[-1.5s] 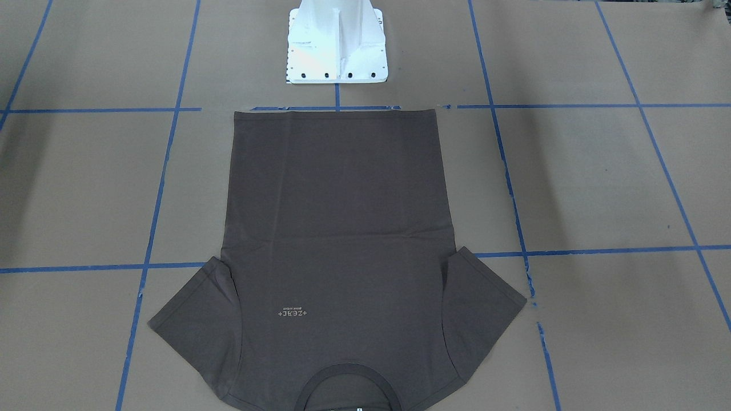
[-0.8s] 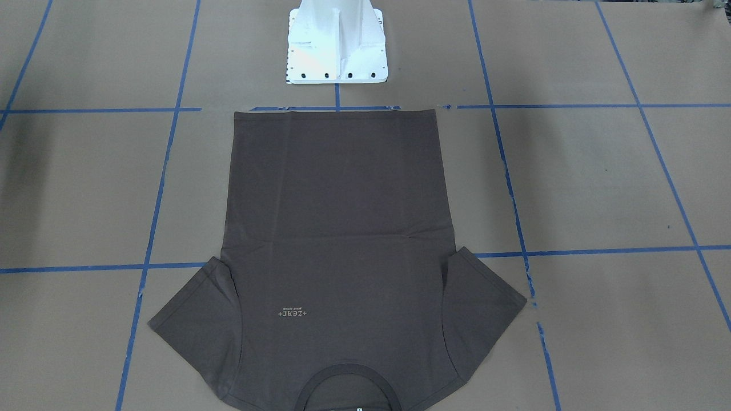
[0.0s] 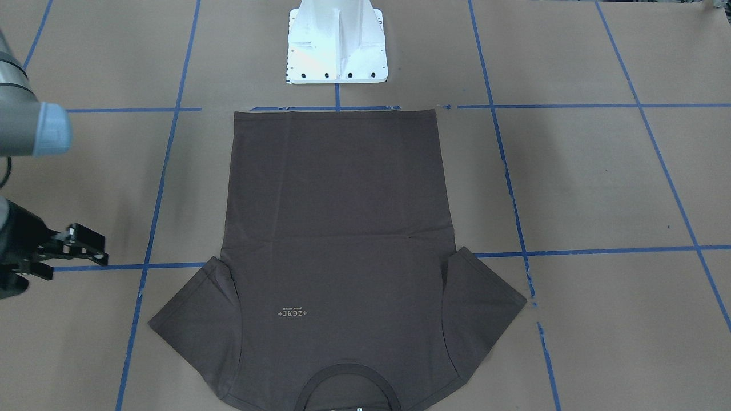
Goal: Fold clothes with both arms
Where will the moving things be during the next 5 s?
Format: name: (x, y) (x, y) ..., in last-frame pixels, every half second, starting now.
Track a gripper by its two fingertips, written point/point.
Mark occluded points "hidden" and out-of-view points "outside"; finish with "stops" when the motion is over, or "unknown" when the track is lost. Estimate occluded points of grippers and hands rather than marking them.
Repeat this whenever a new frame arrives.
robot's left gripper: outside outside outside outside outside outside outside outside outside outside outside/(729, 206)
robot's right gripper: (102, 260)/(51, 273) (157, 298)/(111, 307) (171, 308)/(125, 315) (178, 321)/(132, 327) (177, 322)/(136, 326) (177, 320)/(141, 324) (173, 322)/(157, 324) (186, 324)/(185, 324) (249, 315)/(249, 315) (292, 304)/(288, 305) (307, 292)/(268, 300)

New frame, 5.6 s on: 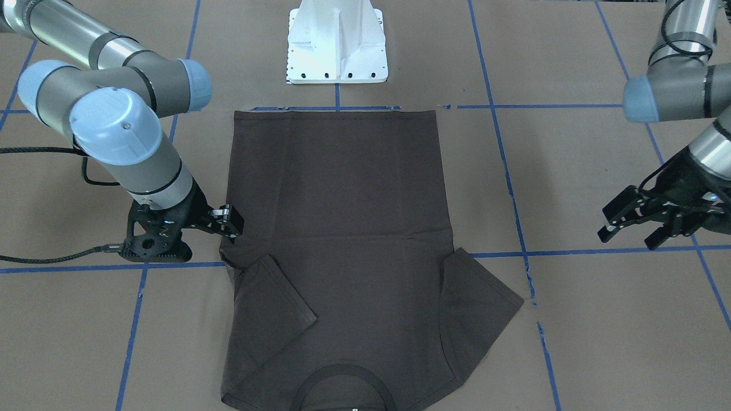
robot's left gripper: (647, 248)/(602, 240) (567, 284)/(525, 286) (548, 305)/(507, 308) (534, 306)/(495, 309) (535, 305)/(496, 309) (535, 306)/(498, 309) (527, 309)/(502, 311) (518, 311)/(509, 311) (513, 310)/(513, 310) (503, 307)/(502, 307) (452, 309)/(452, 309)
robot's right gripper: (233, 241)/(185, 240) (197, 209)/(149, 209) (200, 201)/(152, 202) stops

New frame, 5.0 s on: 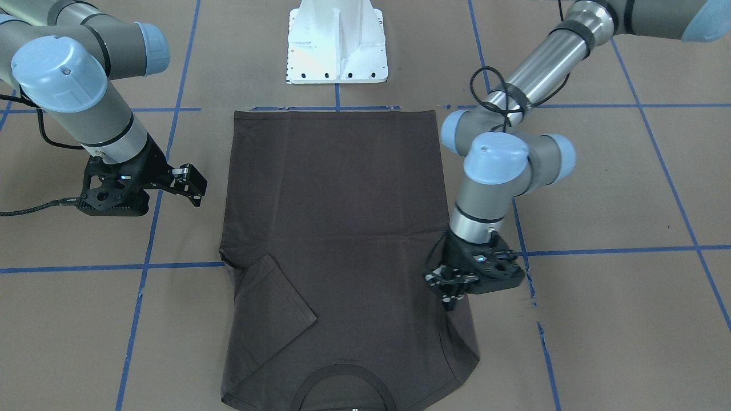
robot's left gripper: (449, 309)/(448, 309) (394, 317)/(394, 317) (383, 317)/(382, 317) (385, 311)/(367, 314) (396, 279)/(355, 282) (426, 224)/(383, 222) (440, 185)/(395, 180) stops
robot's right gripper: (197, 202)/(150, 202) (197, 203)/(150, 202) (198, 202)/(150, 202) (198, 202)/(151, 202) (203, 193)/(157, 193) (230, 160)/(191, 159) (256, 124)/(222, 122) (261, 112)/(228, 110) (257, 113)/(224, 110) (257, 112)/(225, 110) (251, 114)/(232, 113)

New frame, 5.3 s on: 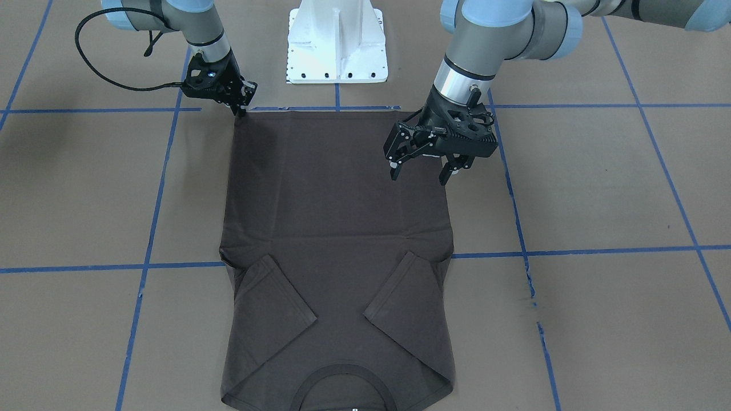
dark brown T-shirt: (338, 267) (338, 267) (338, 267) (338, 267) (338, 267) (338, 267) (339, 265) (340, 262) (341, 255) (340, 229) (339, 202)
robot's left gripper: (439, 184)/(394, 179) (439, 184)/(395, 179) (431, 147)/(393, 148) (438, 110)/(404, 119) (446, 111)/(416, 122) (443, 111)/(414, 123) (441, 112)/(415, 123) (433, 117)/(421, 122) (426, 118)/(425, 118) (420, 106)/(419, 106) (408, 57)/(407, 57)
robot's right gripper: (244, 115)/(237, 114) (239, 114)/(238, 114) (240, 111)/(239, 111) (244, 109)/(243, 109) (245, 108)/(244, 108) (245, 108)/(244, 108) (244, 108)/(244, 108) (244, 108)/(243, 108) (241, 109)/(240, 109) (235, 100)/(234, 100) (231, 57)/(230, 57)

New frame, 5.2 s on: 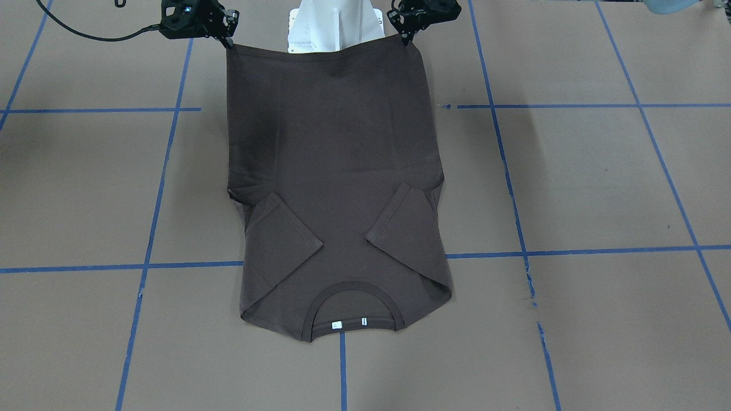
dark brown T-shirt: (338, 194) (339, 204) (339, 215) (339, 227) (340, 236) (341, 242) (342, 247) stops
robot's left gripper: (406, 45)/(405, 45) (406, 49)/(405, 49) (413, 101)/(412, 101) (433, 164)/(432, 164) (449, 213)/(447, 213) (462, 249)/(460, 249) (461, 268)/(459, 268) (463, 273)/(461, 273) (460, 273)/(459, 273) (462, 270)/(451, 271) (475, 259)/(434, 262)
robot's right gripper: (230, 46)/(230, 46) (227, 57)/(227, 57) (235, 107)/(234, 108) (227, 173)/(226, 173) (210, 227)/(209, 227) (215, 250)/(214, 250) (218, 276)/(217, 276) (214, 294)/(213, 294) (218, 293)/(217, 293) (228, 290)/(216, 290) (246, 253)/(208, 258)

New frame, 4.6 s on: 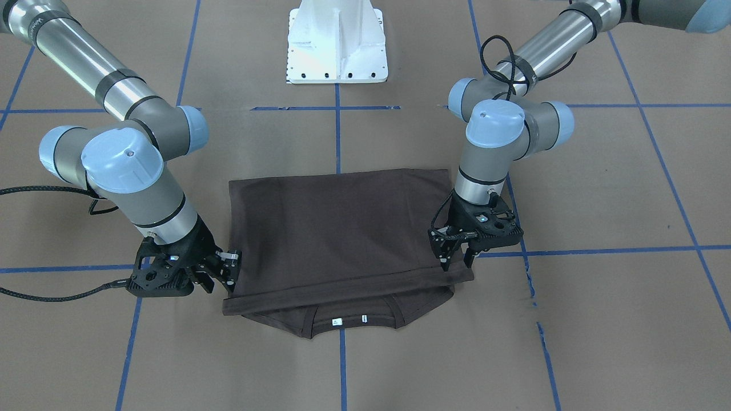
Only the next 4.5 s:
dark brown T-shirt: (342, 249) (342, 249) (342, 249) (342, 249) (330, 240) (312, 227) (295, 206) (278, 183) stops
robot's left gripper: (463, 268)/(446, 270) (478, 258)/(436, 260) (491, 247)/(448, 245) (490, 242)/(446, 238) (489, 241)/(445, 237) (485, 236)/(441, 230) (478, 224)/(434, 216) (463, 197)/(423, 190) (425, 160)/(393, 165) (406, 144)/(377, 152)
robot's right gripper: (231, 288)/(214, 289) (247, 239)/(206, 244) (252, 189)/(214, 197) (258, 189)/(220, 196) (246, 193)/(233, 196) (222, 171)/(221, 171) (206, 107)/(205, 107) (223, 86)/(210, 90) (229, 104)/(194, 114) (230, 110)/(193, 120)

